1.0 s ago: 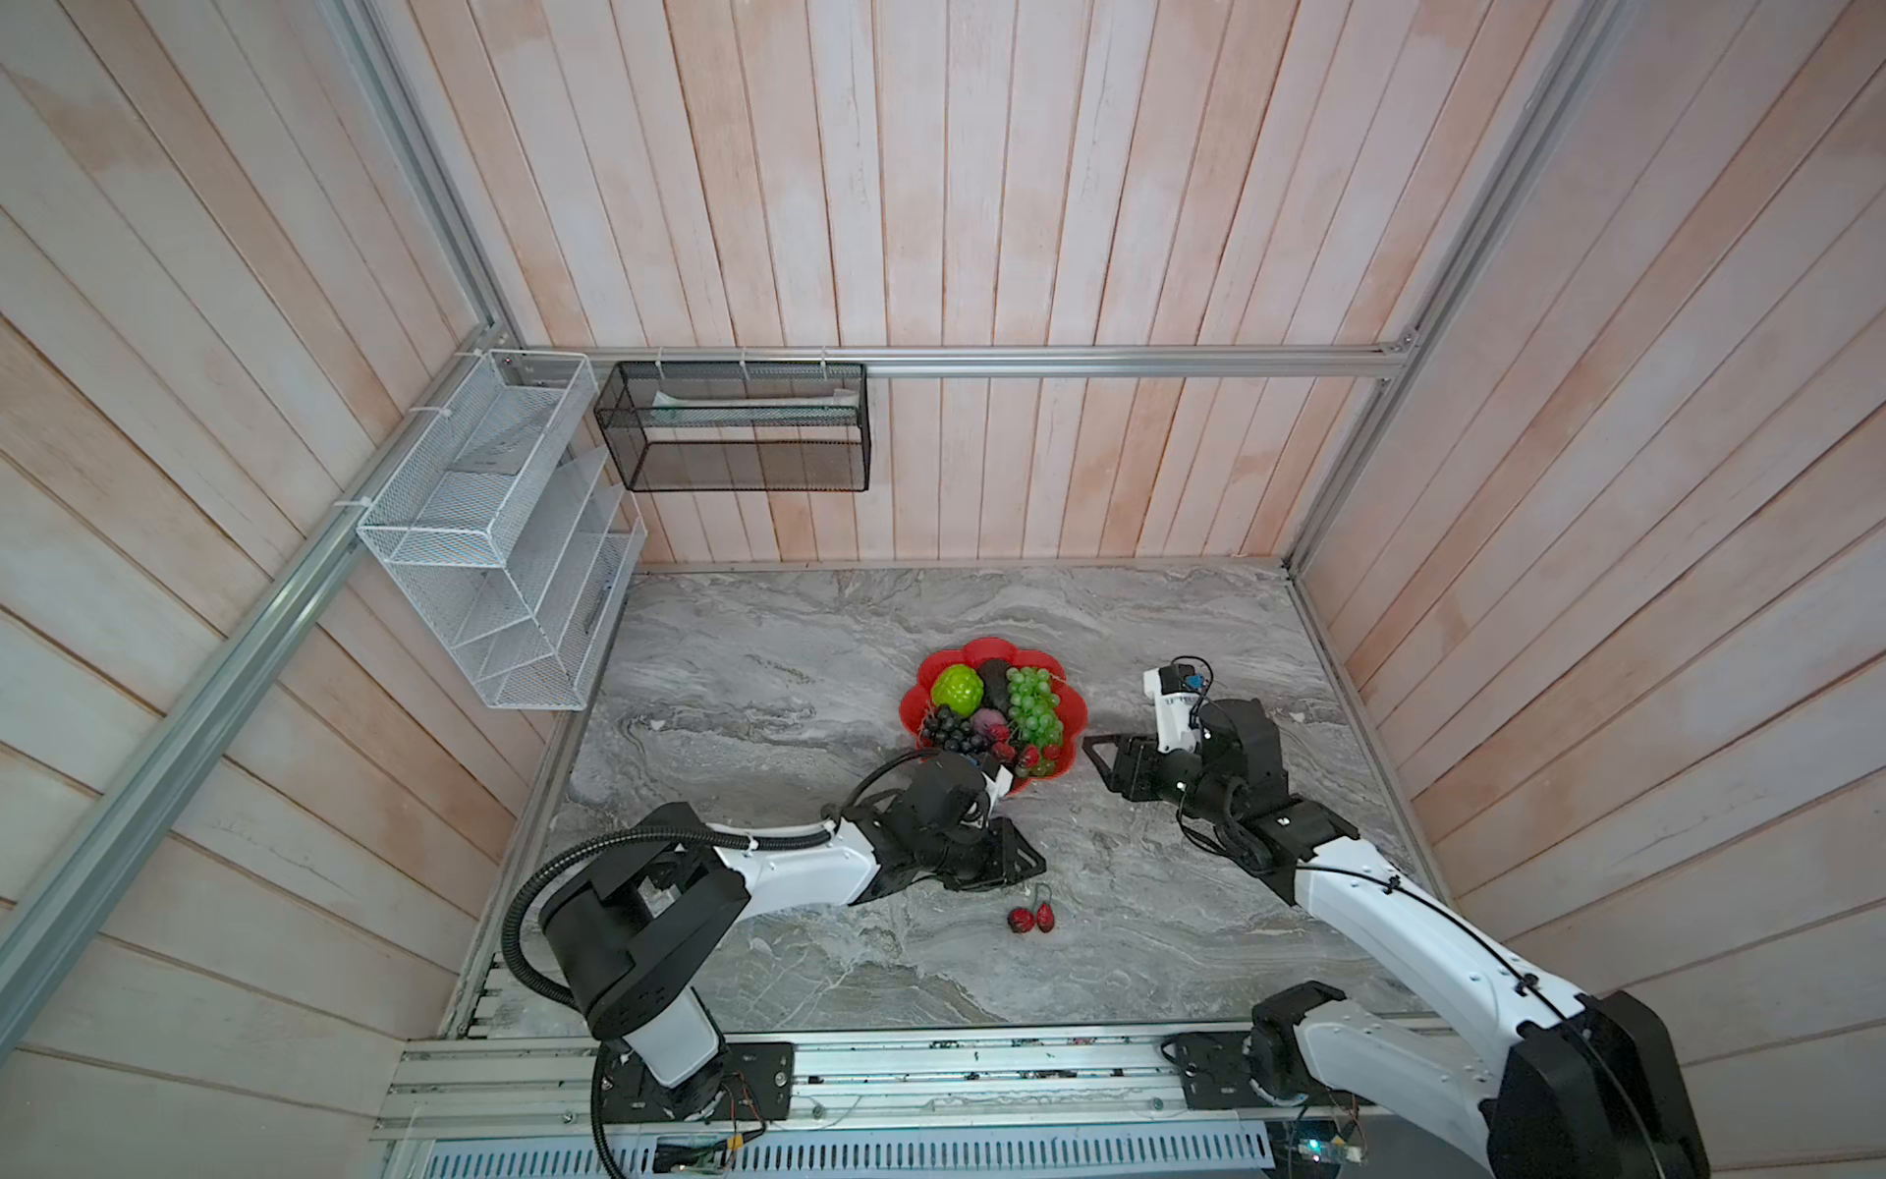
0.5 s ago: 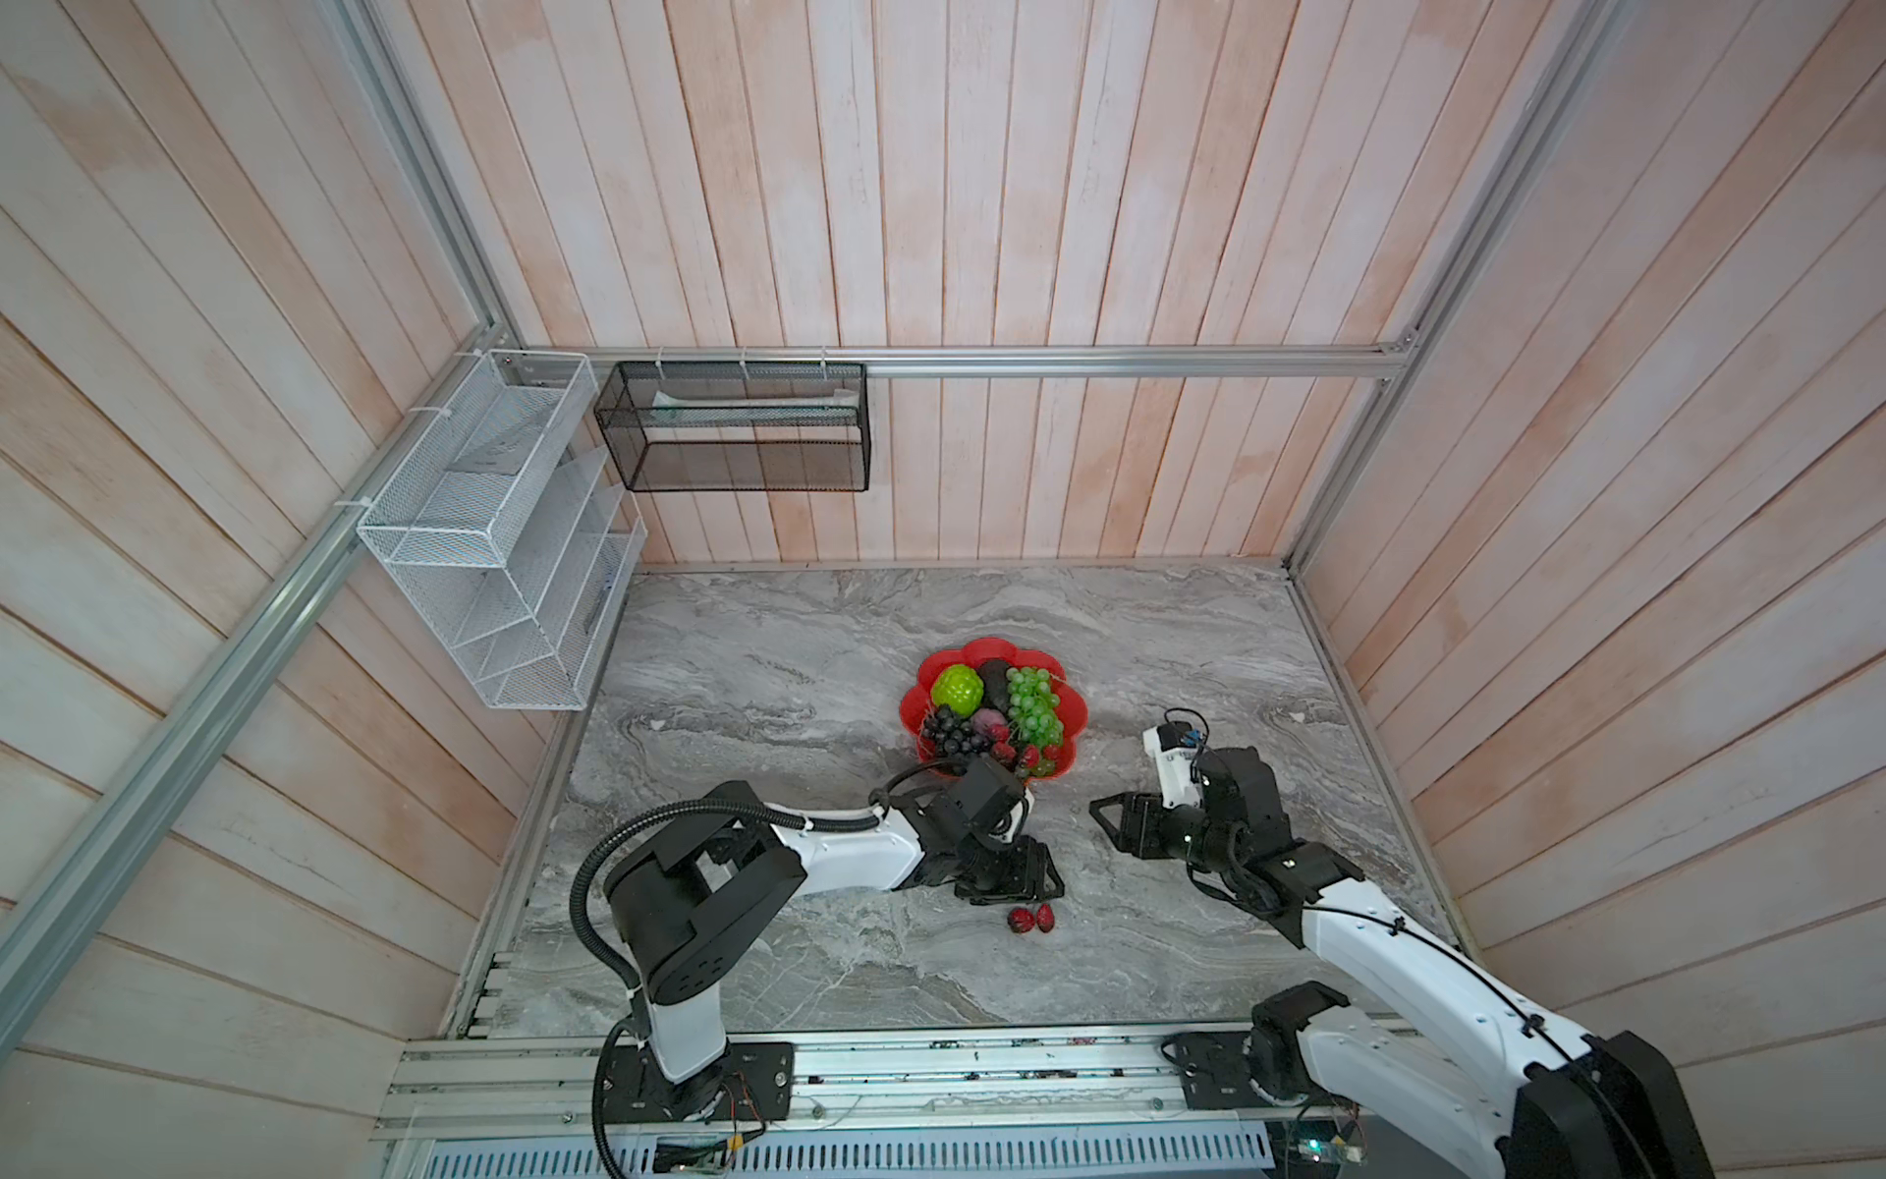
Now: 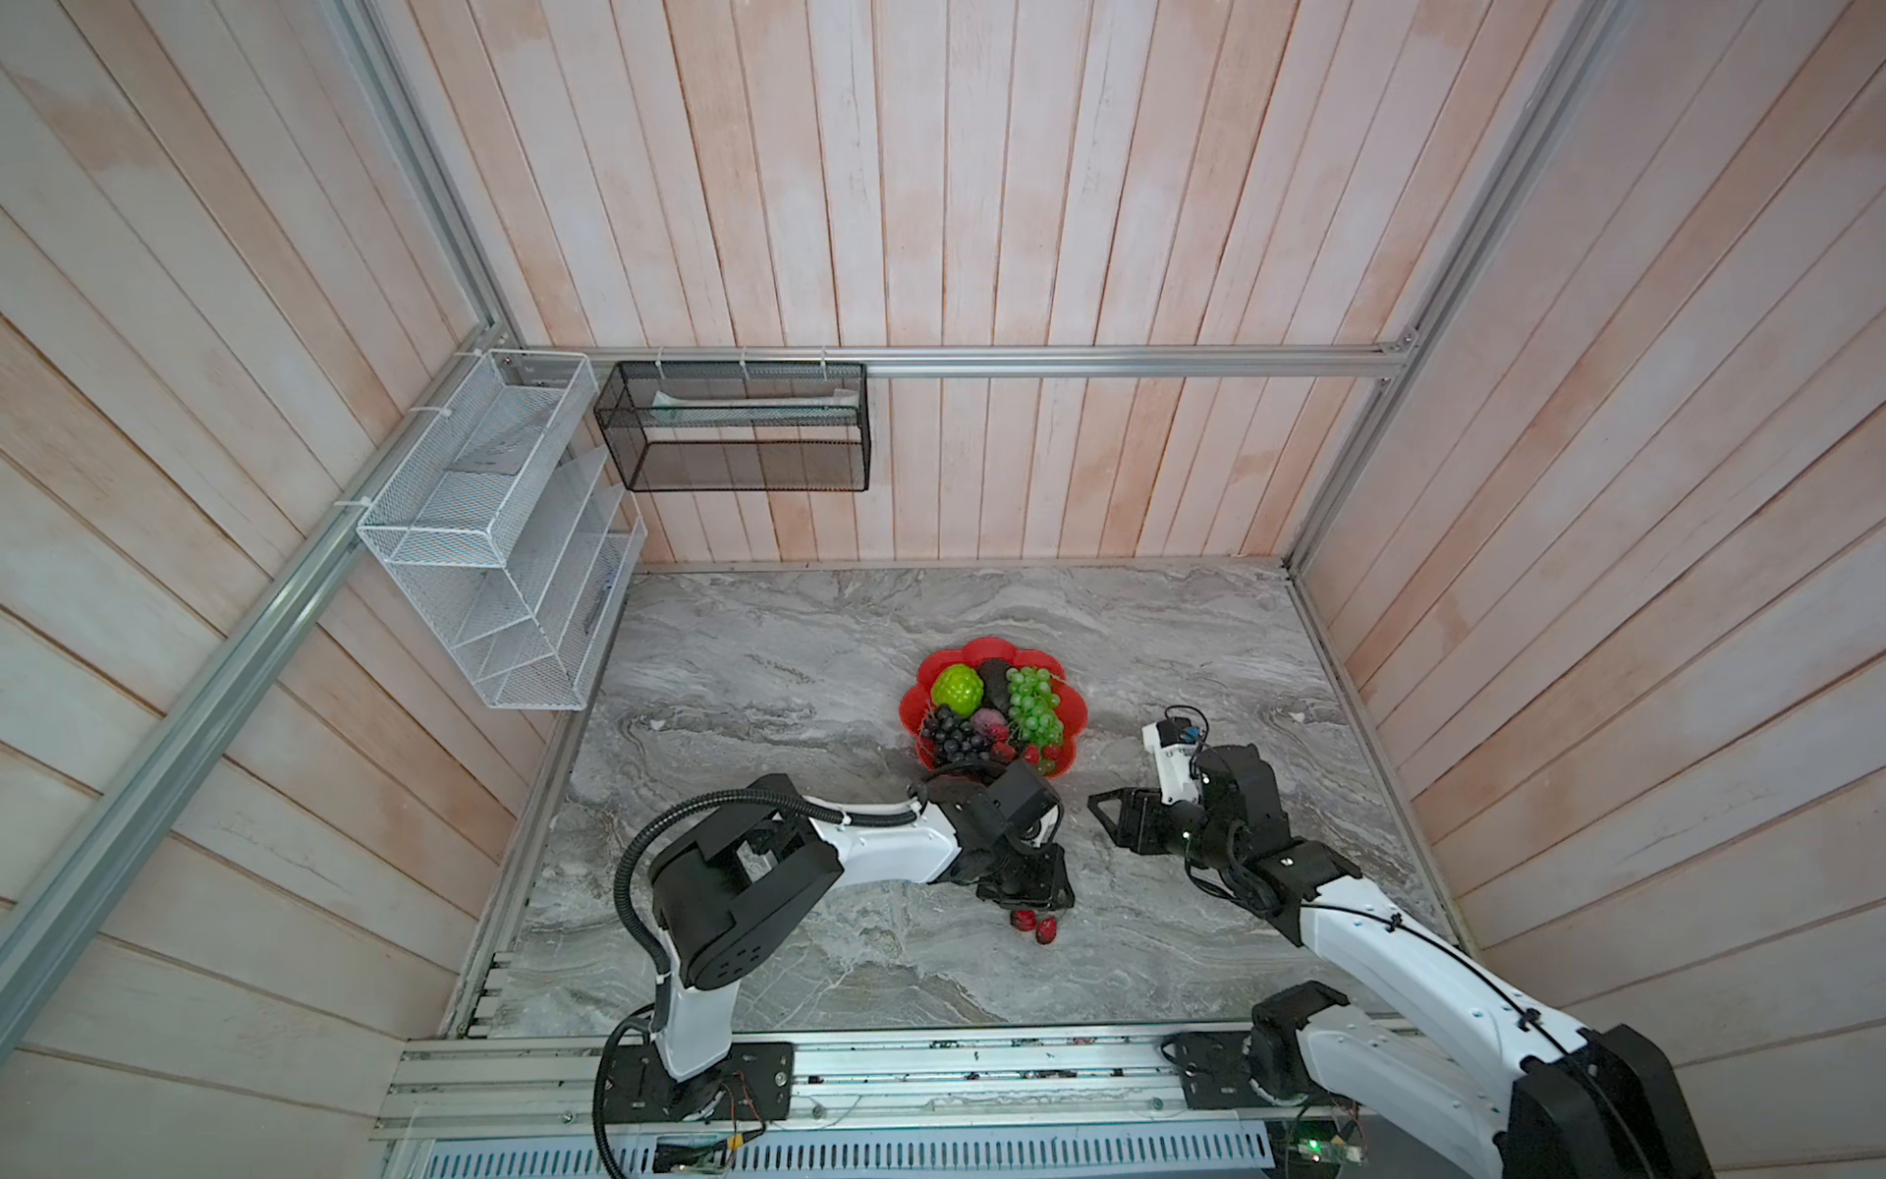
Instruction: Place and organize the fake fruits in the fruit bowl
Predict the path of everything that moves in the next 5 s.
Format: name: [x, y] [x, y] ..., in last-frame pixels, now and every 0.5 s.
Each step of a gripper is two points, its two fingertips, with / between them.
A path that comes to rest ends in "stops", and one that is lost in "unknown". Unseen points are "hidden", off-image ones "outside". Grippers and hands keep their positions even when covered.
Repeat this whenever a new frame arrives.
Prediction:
pair of red cherries: [1034, 923] [1030, 925] [1027, 927] [1030, 933] [1027, 930] [1018, 898] [1002, 787] hidden hidden [1025, 734] [1025, 734]
robot's left gripper: [1052, 903]/[1072, 904] [1037, 895]/[1070, 904] [1026, 896]/[1069, 917] [1025, 913]/[1064, 940] [1044, 910]/[1053, 916] [1038, 890]/[1038, 890] [1015, 720]/[1016, 720] [1038, 711]/[1042, 712] [1004, 683]/[1070, 692] [760, 698]/[835, 686] [682, 752]/[756, 743]
robot's right gripper: [1091, 801]/[1121, 802] [1093, 794]/[1123, 794] [1109, 792]/[1140, 792] [1119, 795]/[1152, 795] [1123, 797]/[1156, 796] [1123, 796]/[1157, 795] [1122, 769]/[1156, 769] [1119, 766]/[1154, 766] [1121, 741]/[1161, 740] [1152, 662]/[1228, 649] [1194, 729]/[1268, 730]

